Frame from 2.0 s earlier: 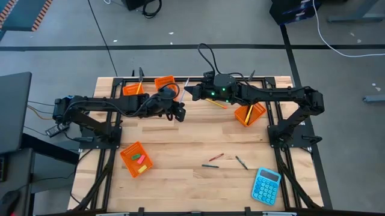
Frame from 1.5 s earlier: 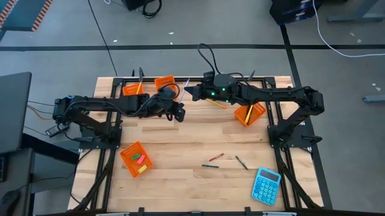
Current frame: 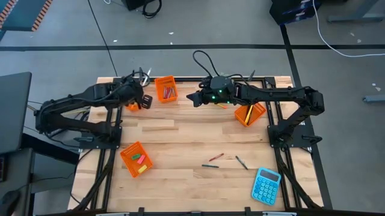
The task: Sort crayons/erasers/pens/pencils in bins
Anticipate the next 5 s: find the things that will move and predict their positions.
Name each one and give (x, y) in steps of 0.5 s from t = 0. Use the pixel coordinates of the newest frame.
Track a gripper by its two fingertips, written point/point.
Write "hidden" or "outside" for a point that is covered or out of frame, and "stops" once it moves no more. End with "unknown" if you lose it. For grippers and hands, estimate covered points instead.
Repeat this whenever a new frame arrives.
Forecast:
white pencil: (144, 82) (145, 85) (146, 88) (143, 86) (141, 92) (138, 89) (137, 92) (137, 94) stops
robot's left gripper: (143, 93)/(144, 93) (140, 89)/(141, 89) (147, 98)/(148, 99) (141, 92)/(142, 92) (139, 97)/(140, 97) (136, 93)/(137, 93) (136, 96)/(138, 96) (138, 98)/(139, 98) (142, 84)/(142, 84) (145, 77)/(146, 78) (152, 84)/(152, 84)
robot's right gripper: (187, 96)/(189, 96) (187, 96)/(189, 96) (186, 98)/(188, 97) (186, 99)/(188, 98) (186, 99)/(188, 98) (186, 99)/(188, 98) (187, 99)/(189, 98) (188, 99)/(190, 99) (202, 106)/(205, 104) (201, 102)/(203, 100) (190, 100)/(191, 97)

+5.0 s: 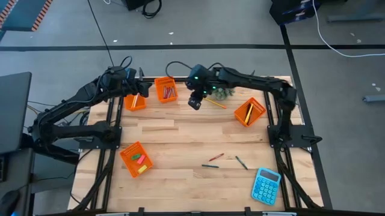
robot's left gripper: (152, 84)/(152, 84) (156, 91)/(156, 91) stops
robot's right gripper: (190, 100)/(191, 97) (200, 103)/(201, 101) (202, 101)/(204, 98) (203, 99)/(204, 96) (203, 99)/(204, 96) (202, 103)/(204, 99) (202, 103)/(203, 100) (202, 104)/(202, 104) (200, 98)/(200, 98) (201, 99)/(202, 95) (199, 98)/(200, 95)

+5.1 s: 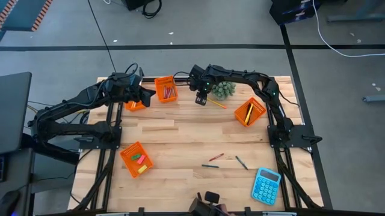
robot's right gripper: (199, 98)/(200, 94) (205, 102)/(206, 99) (202, 99)/(204, 96) (207, 114)/(210, 111) (210, 114)/(214, 112) (220, 116)/(225, 115) (220, 110)/(224, 109) (221, 111)/(225, 110) (220, 113)/(224, 112) (221, 114)/(223, 113) (216, 116)/(217, 116)

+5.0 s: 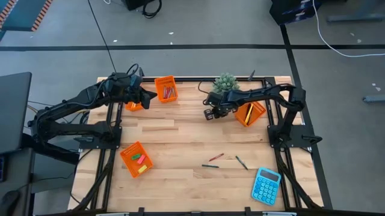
yellow pencil: (213, 104) (195, 101) (177, 90) (174, 82) (174, 82) (174, 82) (174, 82) (174, 82) (173, 86) (165, 95) (161, 91)
robot's left gripper: (157, 94)/(157, 94) (157, 93)/(157, 94) (151, 85)/(154, 84) (162, 83)/(168, 77) (174, 82)/(178, 77) (174, 80)/(177, 77) (175, 80)/(177, 78) (176, 79)/(176, 79) (176, 82)/(177, 82) (168, 91)/(169, 91) (153, 87)/(154, 87)
robot's right gripper: (216, 116)/(217, 116) (200, 118)/(201, 117) (186, 103)/(187, 102) (183, 97)/(185, 96) (183, 98)/(185, 97) (183, 98)/(184, 97) (183, 98)/(184, 97) (183, 98)/(184, 97) (184, 100)/(187, 97) (182, 103)/(186, 98) (180, 101)/(185, 97)

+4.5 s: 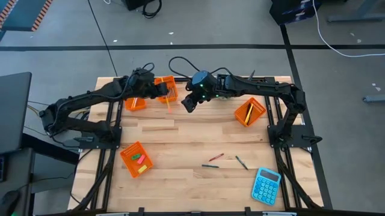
yellow pencil: (165, 95) (161, 91) (156, 88) (166, 92) (168, 92) (168, 92) (167, 92) (167, 92) (167, 92) hidden (165, 92)
robot's left gripper: (168, 91)/(169, 91) (153, 87)/(154, 87) (147, 86)/(147, 86) (147, 86)/(147, 86) (152, 79)/(155, 79) (166, 89)/(171, 90) (167, 94)/(171, 95) (166, 91)/(170, 92) (164, 90)/(168, 92) (164, 94)/(168, 96) (164, 96)/(168, 98)
robot's right gripper: (182, 103)/(186, 98) (180, 101)/(185, 97) (188, 100)/(194, 96) (189, 103)/(195, 99) (196, 105)/(202, 100) (213, 97)/(219, 92) (216, 98)/(222, 93) stops

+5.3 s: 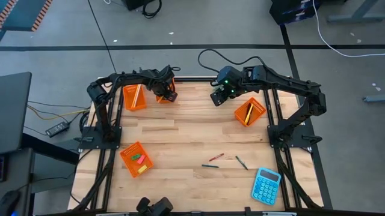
yellow pencil: (164, 92) (165, 92) (166, 92) (165, 88) (156, 79) (144, 80) (138, 85) (135, 88) (132, 90) stops
robot's left gripper: (165, 96)/(168, 98) (165, 95)/(168, 97) (166, 96)/(167, 96) (165, 93)/(166, 93) (158, 81)/(159, 82) (144, 83)/(145, 84) (140, 93)/(141, 93) (139, 92)/(140, 93) (133, 89)/(134, 89) stops
robot's right gripper: (216, 97)/(222, 93) (216, 97)/(222, 93) (216, 97)/(222, 93) (216, 96)/(223, 92) (216, 96)/(222, 91) (213, 94)/(220, 90) (214, 93)/(220, 88) (215, 89)/(222, 85) stops

